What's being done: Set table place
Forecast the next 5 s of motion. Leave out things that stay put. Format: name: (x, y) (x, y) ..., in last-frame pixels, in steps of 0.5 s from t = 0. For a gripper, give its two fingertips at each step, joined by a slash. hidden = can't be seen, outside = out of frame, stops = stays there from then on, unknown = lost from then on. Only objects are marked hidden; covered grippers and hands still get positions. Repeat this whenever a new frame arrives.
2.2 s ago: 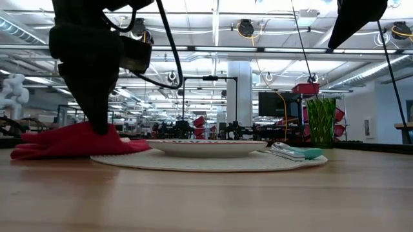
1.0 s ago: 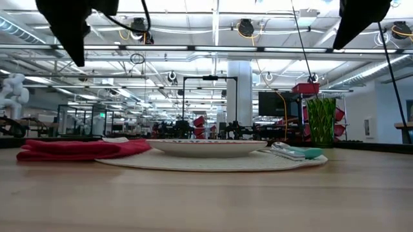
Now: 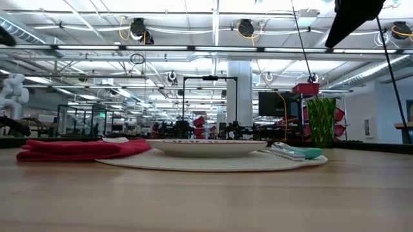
silver fork: hidden hidden hidden hidden hidden hidden (87, 53) (96, 95) (102, 128) (106, 140) (105, 145)
robot's left gripper: outside outside outside outside outside (35, 45)/(35, 45) (99, 59)/(99, 59) (110, 111)/(110, 111) (101, 136)/(101, 136) (110, 147)/(110, 147) (111, 148)/(114, 148)
robot's right gripper: (328, 48)/(328, 48) (326, 47)/(326, 47) (326, 47)/(326, 47) (326, 47)/(326, 47) (317, 51)/(317, 51) (302, 65)/(302, 65) (290, 71)/(290, 71) (290, 86)/(290, 86) (294, 88)/(294, 88) stops

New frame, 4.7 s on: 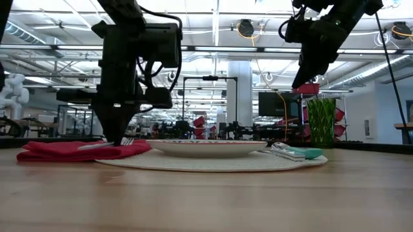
green textured drinking glass: (321, 122) (321, 122) (321, 122) (321, 122) (321, 122) (321, 122) (321, 122) (321, 122) (321, 122) (321, 122) (324, 107)
robot's left gripper: (114, 148)/(114, 148) (108, 148)/(117, 148) (107, 95)/(118, 96) (144, 45)/(145, 45) (180, 8)/(180, 8) (154, 24)/(154, 24) (147, 38)/(147, 38) stops
robot's right gripper: (293, 88)/(293, 88) (293, 88)/(293, 88) (294, 88)/(294, 88) (289, 85)/(289, 85) (279, 69)/(279, 69) (314, 74)/(314, 74) (312, 97)/(319, 97) (312, 100)/(319, 100) (309, 89)/(316, 88) (309, 112)/(314, 111) (316, 107)/(316, 107)

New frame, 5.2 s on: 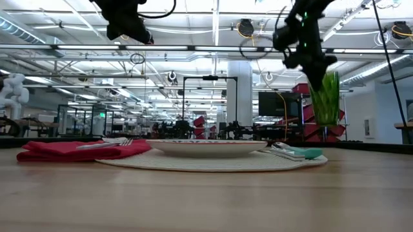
green textured drinking glass: (325, 99) (284, 95) (244, 92) (237, 103) (231, 112) stops
robot's left gripper: (147, 41)/(147, 41) (142, 57)/(142, 57) (140, 55)/(140, 55) (134, 60)/(134, 60) stops
robot's right gripper: (317, 92)/(317, 92) (280, 71)/(280, 71) (246, 76)/(246, 76) (234, 97)/(234, 97) (234, 97)/(234, 97) (236, 97)/(234, 98) (236, 98)/(234, 98) (235, 93)/(235, 93) (236, 95)/(236, 95) (235, 100)/(235, 100) (238, 98)/(236, 99)

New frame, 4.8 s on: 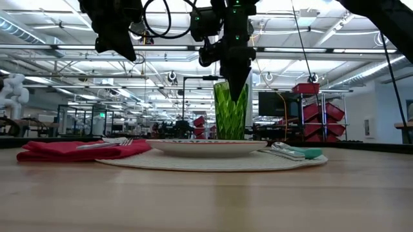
robot's left gripper: (134, 60)/(134, 60) (134, 60)/(134, 60) (148, 25)/(148, 25) outside (105, 17)/(105, 17) (102, 10)/(102, 10) (100, 24)/(100, 24) (94, 41)/(94, 41) (101, 48)/(101, 48) stops
robot's right gripper: (236, 100)/(235, 101) (239, 80)/(237, 81) (223, 13)/(226, 19) outside (269, 41)/(271, 48) (288, 43)/(286, 50) (314, 44)/(309, 52) (325, 52)/(320, 58) (320, 60)/(317, 65) stops

